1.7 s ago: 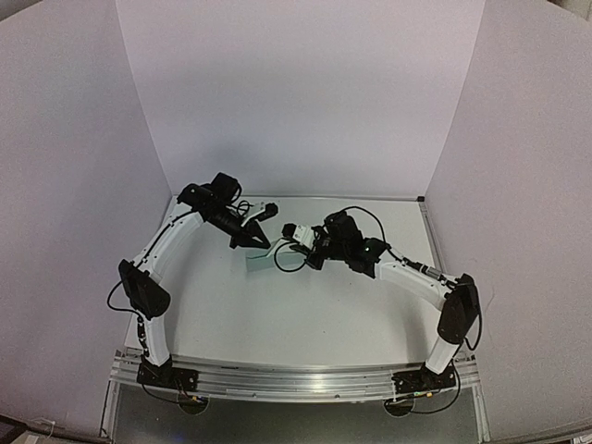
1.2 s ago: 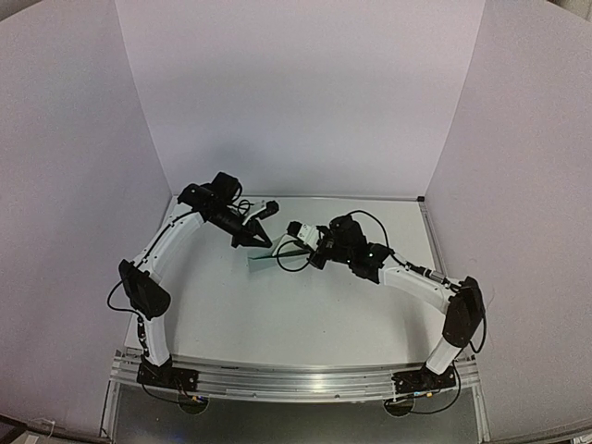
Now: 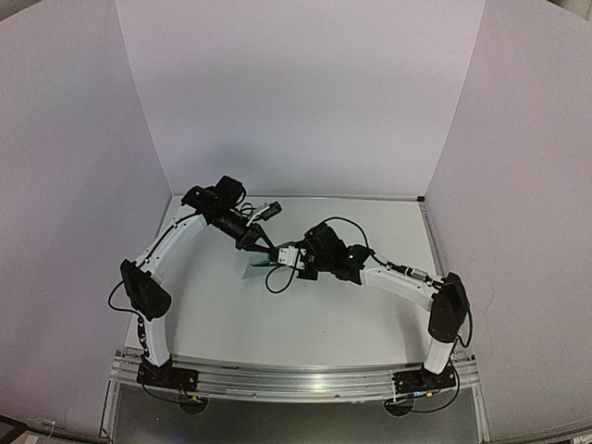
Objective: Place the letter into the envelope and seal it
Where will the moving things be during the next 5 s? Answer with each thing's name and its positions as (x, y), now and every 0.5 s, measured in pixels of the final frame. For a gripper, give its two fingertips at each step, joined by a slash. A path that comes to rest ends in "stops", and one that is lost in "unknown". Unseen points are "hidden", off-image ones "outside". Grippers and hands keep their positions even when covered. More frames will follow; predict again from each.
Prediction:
teal envelope: (276, 261) (278, 262) (277, 262) (277, 265) (277, 266) (278, 268) (277, 268) (275, 273) (276, 281) (278, 288) (279, 291)
folded white letter: (281, 258) (282, 260) (281, 263) (279, 268) (280, 269) (280, 271) (279, 271) (276, 275) (276, 282) (278, 288) (278, 290)
left gripper: (274, 252)/(275, 250) (277, 252)/(278, 250) (278, 254)/(279, 252) (276, 257)/(277, 255) (275, 257)/(276, 255) (275, 257)/(276, 255) (275, 257)/(276, 255) (266, 256)/(267, 254) (264, 262)/(265, 260) (265, 270)/(266, 268) (267, 270)/(268, 268)
right gripper: (280, 260)/(280, 256) (279, 262)/(279, 258) (278, 267)/(278, 264) (278, 268)/(278, 265) (279, 268)/(279, 265) (281, 268)/(281, 265) (278, 268)/(278, 265) (282, 267)/(282, 265) (296, 249)/(297, 246) (299, 252)/(299, 249) (320, 253)/(331, 250)

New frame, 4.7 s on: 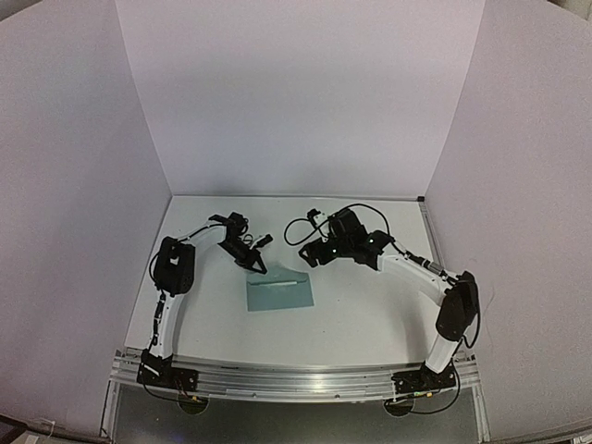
green and white glue stick: (381, 264) (381, 264) (381, 264) (381, 264) (380, 264) (363, 261) (292, 237) (270, 239) stops
white glue cap: hidden hidden (383, 259) (383, 259) (383, 259) (367, 256) (301, 233) (281, 234) stops
left gripper: (265, 273)/(266, 271) (268, 268)/(269, 266) (270, 263)/(271, 261) (267, 255)/(268, 253) (266, 253)/(267, 251) (257, 263)/(254, 250) (263, 251)/(259, 229) (272, 248)/(269, 230) (271, 242)/(270, 234) stops
right gripper: (299, 254)/(300, 252) (331, 251)/(349, 250) (363, 250)/(395, 249) (369, 258)/(393, 258) (376, 262)/(385, 262) (362, 258)/(369, 258) (294, 235)/(293, 230) (274, 236)/(273, 232) (273, 235)/(272, 230) (273, 238)/(272, 233) (275, 239)/(274, 234)

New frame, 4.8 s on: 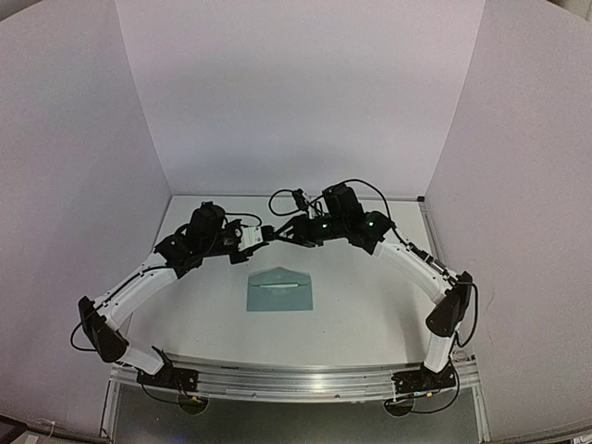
green and white glue stick: (269, 240) (270, 240) (264, 249) (260, 255) (260, 255) (260, 255) (261, 254) (262, 251) (262, 250) (258, 250) (262, 248)
white glue cap: (281, 235) (283, 237) (337, 239) (368, 273) (372, 278) stops
left gripper: (269, 243)/(268, 236) (270, 244)/(269, 237) (262, 253)/(261, 247) (257, 261)/(255, 254) (256, 262)/(254, 254) (256, 262)/(254, 254) (258, 259)/(257, 251) (259, 256)/(258, 248) (259, 255)/(258, 248) (259, 265)/(255, 242) (256, 267)/(254, 243)
right gripper: (274, 239)/(273, 234) (276, 239)/(276, 235) (334, 241)/(333, 237) (364, 274)/(371, 273) (366, 281)/(376, 281) (353, 260)/(369, 262) (294, 236)/(296, 233) (267, 247)/(263, 239) (262, 253)/(261, 246) (260, 253)/(259, 247) (267, 251)/(266, 245)

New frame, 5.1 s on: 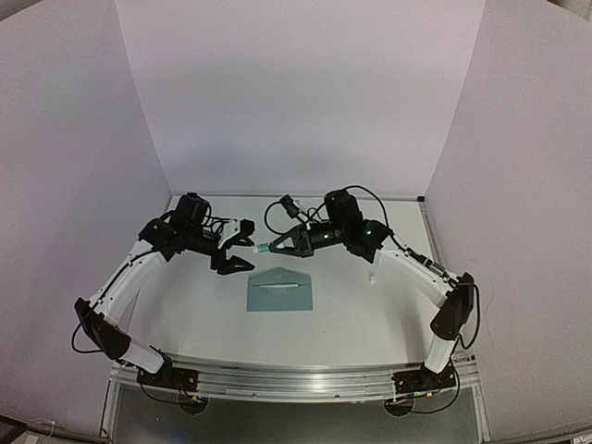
green and white glue stick: (265, 248) (265, 259) (265, 259) (263, 252) (261, 238) (270, 230) (264, 216) (261, 221) (257, 228) (259, 230) (264, 261)
left gripper: (255, 267)/(254, 244) (261, 273)/(260, 255) (259, 269)/(258, 256) (258, 258)/(257, 249) (255, 243)/(256, 231) (257, 241)/(247, 205) (255, 238)/(246, 200) (256, 239)/(253, 211) (257, 233)/(256, 221) (260, 234)/(259, 224) (267, 263)/(266, 258)
right gripper: (270, 251)/(269, 244) (269, 262)/(268, 256) (269, 261)/(268, 256) (266, 255)/(266, 249) (263, 242)/(263, 236) (272, 233)/(272, 228) (271, 220)/(272, 215) (268, 226)/(269, 219) (263, 232)/(265, 224) (272, 229)/(280, 221) (311, 240)/(309, 237)

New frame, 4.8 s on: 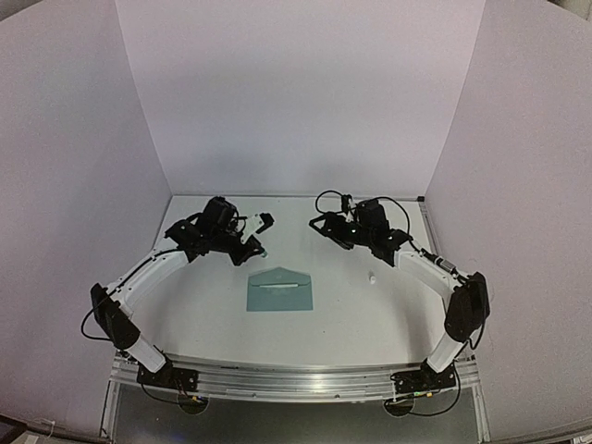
green and white glue stick: (260, 251) (272, 283) (277, 285) (281, 286) (283, 287) (282, 290) (276, 289) (269, 290) (266, 290) (273, 291) (271, 291)
left gripper: (264, 252)/(261, 247) (273, 286)/(277, 281) (278, 287)/(281, 282) (282, 288)/(285, 284) (283, 290)/(287, 286) (282, 292)/(287, 289) (275, 292)/(282, 289) (266, 293)/(274, 291) (264, 292)/(272, 290) (271, 293)/(279, 291) (268, 293)/(277, 291)
right gripper: (311, 226)/(309, 222) (311, 270)/(310, 267) (296, 288)/(295, 285) (295, 293)/(295, 291) (295, 297)/(295, 294) stops

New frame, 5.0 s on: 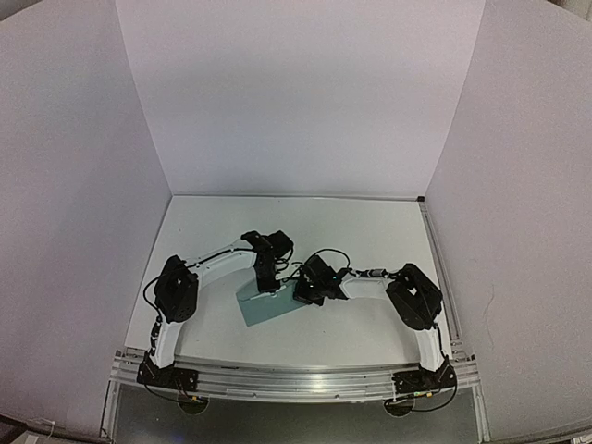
green and white glue stick: (271, 291) (267, 294) (262, 298) (266, 297) (271, 299) (268, 301) (265, 302) (258, 292) (257, 301) (262, 301) (264, 299)
left gripper: (268, 293)/(277, 291) (264, 296)/(273, 294) (259, 299)/(267, 297) (264, 298)/(271, 296) (268, 300)/(275, 298) (265, 302)/(273, 300) (262, 303)/(270, 302) (256, 295)/(262, 292) (254, 303)/(262, 300) (259, 303)/(267, 300) (261, 302)/(268, 299)

